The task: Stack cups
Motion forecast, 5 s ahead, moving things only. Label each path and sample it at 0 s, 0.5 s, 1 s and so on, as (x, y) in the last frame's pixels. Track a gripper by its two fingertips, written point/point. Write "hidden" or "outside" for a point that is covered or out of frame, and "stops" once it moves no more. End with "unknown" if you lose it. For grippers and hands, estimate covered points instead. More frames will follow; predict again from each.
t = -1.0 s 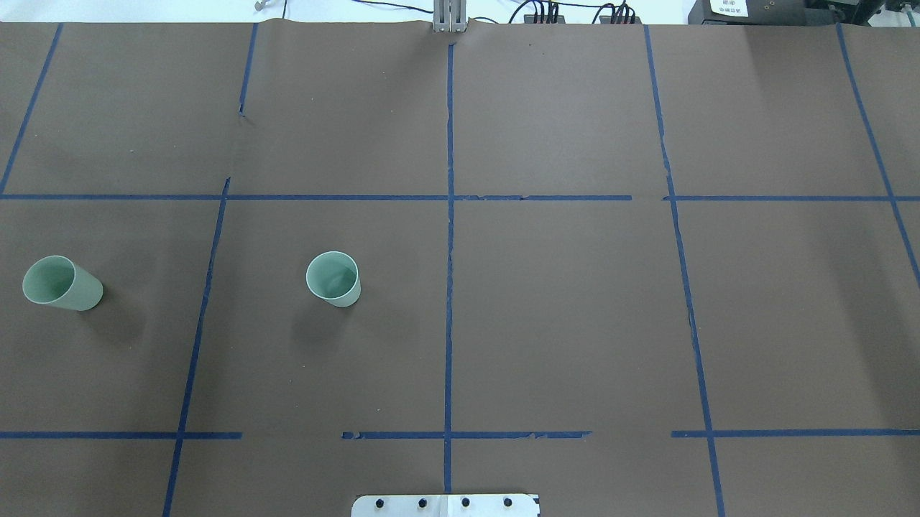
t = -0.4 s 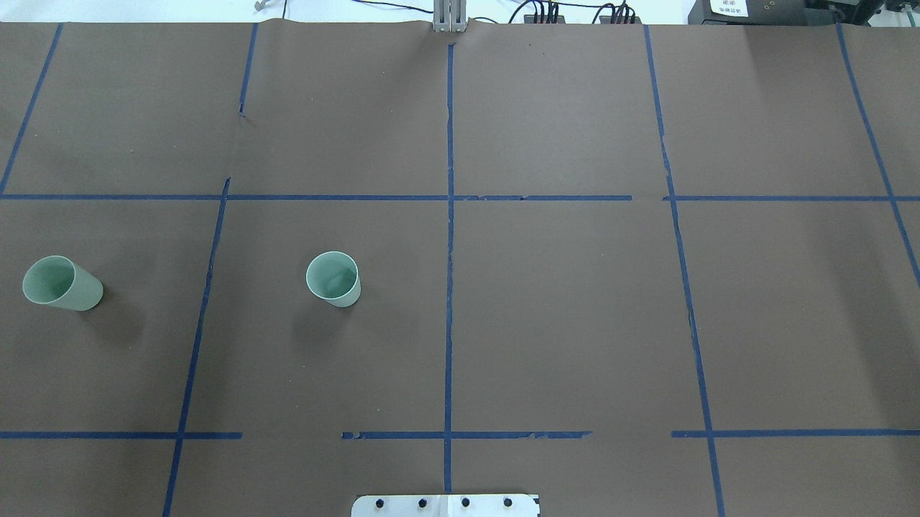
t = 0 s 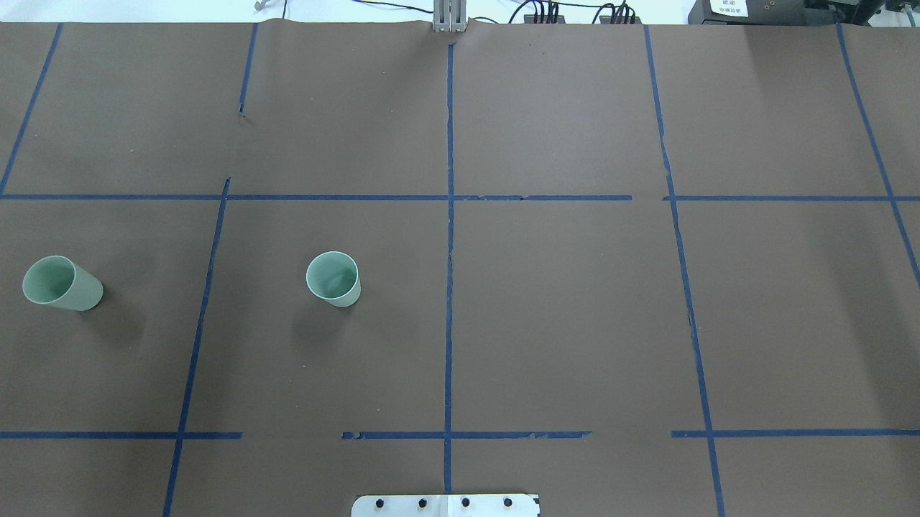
mint green cup: (62, 283) (62, 283) (62, 283) (62, 283) (62, 282) (69, 272) (138, 216) (261, 203) (308, 240) (322, 259) (329, 273)
robot's left gripper: outside outside outside/(22, 275) outside/(41, 271) (11, 282)/(46, 276) (36, 270)/(37, 270) (103, 211)/(104, 210) (229, 209)/(230, 208) (281, 247)/(283, 246) (293, 268)/(295, 267) (277, 274)/(308, 258)

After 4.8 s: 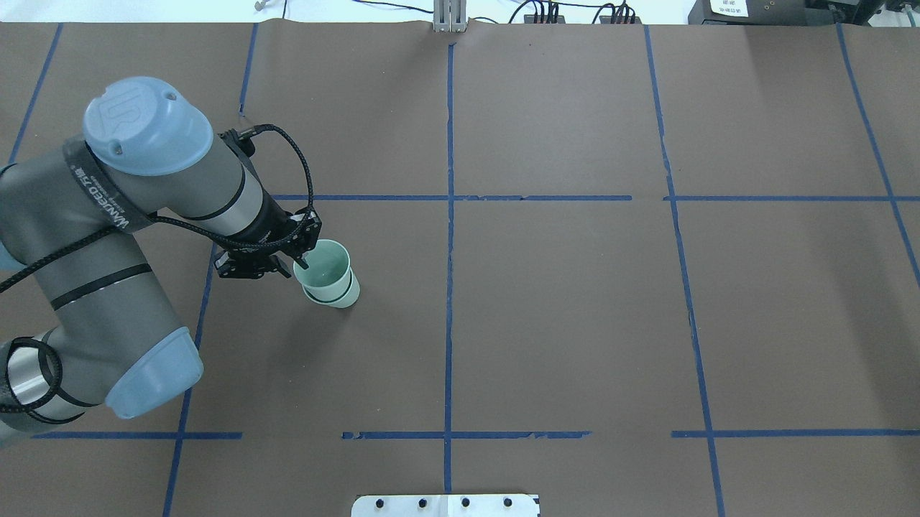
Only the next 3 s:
robot's left gripper: (290, 270)/(299, 265) (260, 275)/(315, 247) (159, 236)/(221, 221) outside outside outside outside

